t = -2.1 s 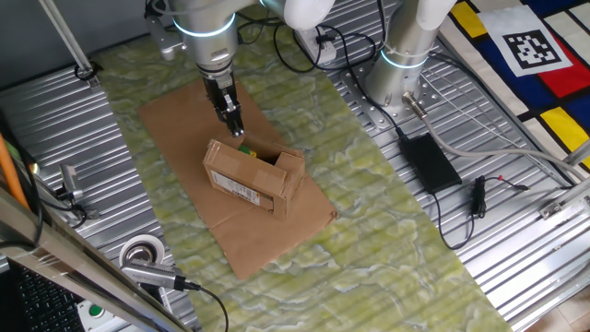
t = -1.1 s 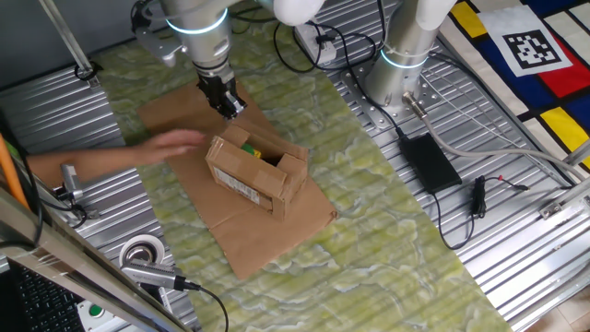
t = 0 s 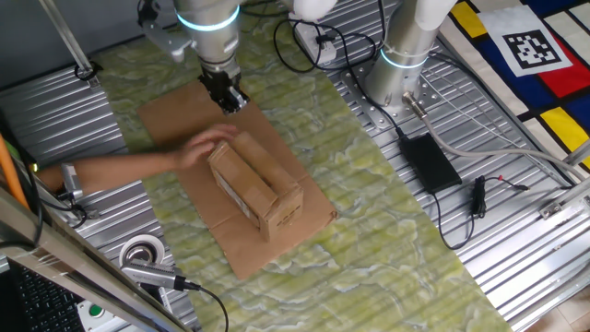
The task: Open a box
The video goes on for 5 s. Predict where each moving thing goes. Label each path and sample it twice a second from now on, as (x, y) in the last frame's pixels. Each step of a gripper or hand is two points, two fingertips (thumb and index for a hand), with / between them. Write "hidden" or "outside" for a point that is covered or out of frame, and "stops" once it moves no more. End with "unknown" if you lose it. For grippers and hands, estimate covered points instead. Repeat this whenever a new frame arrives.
human hand: (214, 146)/(235, 134) (188, 166)/(205, 147) (112, 172)/(127, 160) outside outside outside outside outside outside outside outside
gripper: (228, 112)/(228, 112) (228, 110)/(228, 110) (229, 109)/(229, 109) (228, 116)/(228, 116) (222, 131)/(222, 131) (213, 144)/(213, 144) (216, 145)/(216, 145) (219, 142)/(219, 142) stops

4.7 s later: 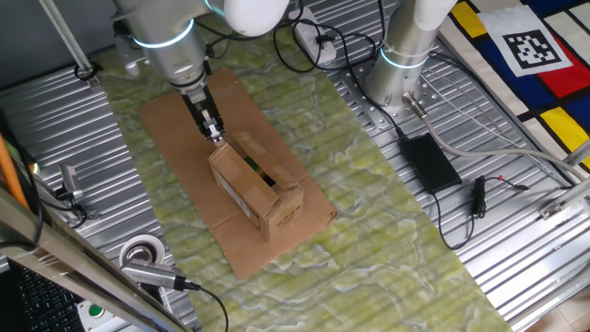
gripper: (219, 142)/(219, 142) (220, 141)/(220, 141) (220, 141)/(220, 141) (220, 141)/(220, 141) (228, 148)/(228, 148) (242, 156)/(242, 156) (256, 143)/(256, 143) (264, 136)/(264, 136) stops

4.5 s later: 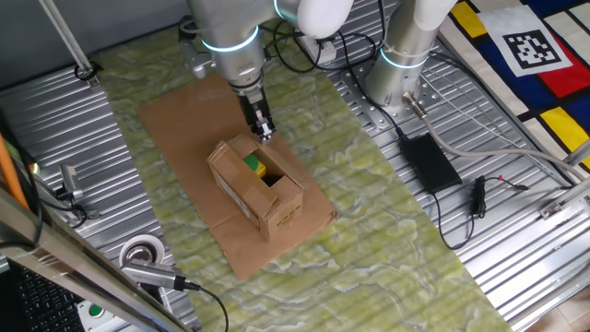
gripper: (265, 142)/(265, 142) (267, 138)/(267, 138) (265, 138)/(265, 138) (255, 147)/(255, 147) (245, 158)/(245, 158) (235, 162)/(235, 162) (226, 168)/(226, 168) (220, 175)/(220, 175) (218, 178)/(218, 178) (217, 174)/(217, 174) (215, 171)/(215, 171)

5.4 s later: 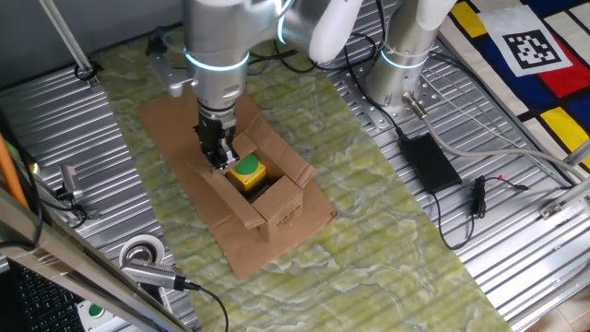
gripper: (216, 171)/(216, 171) (216, 176)/(216, 176) (216, 178)/(216, 178) (216, 175)/(216, 175) (217, 174)/(217, 174) (216, 176)/(216, 176) (211, 189)/(211, 189) (216, 193)/(216, 193) (220, 189)/(220, 189) (217, 181)/(217, 181) (217, 171)/(217, 171)

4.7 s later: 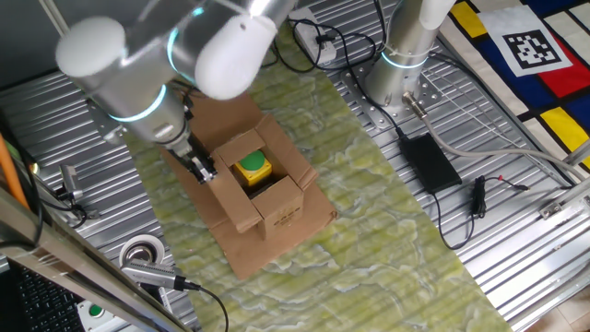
brown cardboard box: (261, 176) (260, 176) (260, 176) (258, 175) (255, 173) (251, 171) (247, 169) (243, 166) stops
gripper: (213, 175)/(213, 175) (222, 171)/(222, 171) (243, 169)/(243, 169) (243, 166)/(243, 166) (237, 155)/(237, 155) (233, 148)/(233, 148) (232, 140)/(232, 140) (231, 126)/(231, 126) (228, 114)/(228, 114) stops

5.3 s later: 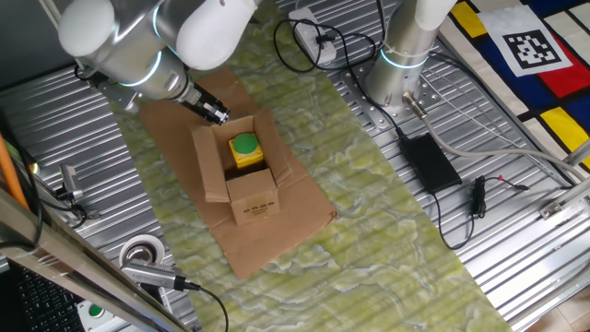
gripper: (225, 121)/(225, 121) (223, 124)/(223, 124) (222, 120)/(222, 120) (226, 133)/(226, 133) (234, 157)/(234, 157) (245, 173)/(245, 173) (245, 178)/(245, 178) stops

